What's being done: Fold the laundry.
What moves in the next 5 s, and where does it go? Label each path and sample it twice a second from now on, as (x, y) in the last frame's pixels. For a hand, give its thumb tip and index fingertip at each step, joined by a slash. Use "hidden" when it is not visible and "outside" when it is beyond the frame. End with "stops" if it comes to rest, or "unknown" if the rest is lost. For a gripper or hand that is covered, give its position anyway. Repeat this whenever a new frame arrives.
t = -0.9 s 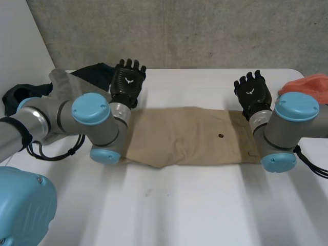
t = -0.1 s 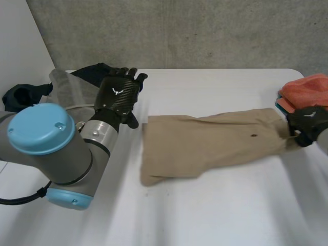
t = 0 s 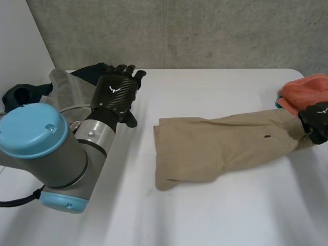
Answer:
khaki shorts: (224, 146) (184, 145) (183, 154) (187, 156) (184, 156) (177, 153) (243, 115) (309, 76) (309, 86) (309, 90) (309, 90)
left robot hand: (134, 126)/(145, 73) (126, 120)/(130, 64) (163, 123)/(173, 72) (160, 176)/(166, 132) (182, 137)/(209, 84) (186, 139)/(220, 86) (186, 135)/(218, 80) (185, 130)/(216, 73) (182, 112)/(209, 50) (148, 98)/(167, 48) (92, 87)/(100, 59)
right robot hand: (311, 139)/(305, 129) (146, 156)/(139, 152) (215, 121)/(204, 66) (215, 165)/(193, 131) (222, 165)/(194, 120) (204, 172)/(188, 134) (239, 130)/(231, 102) (274, 88)/(275, 71) outside outside (251, 150)/(229, 106)

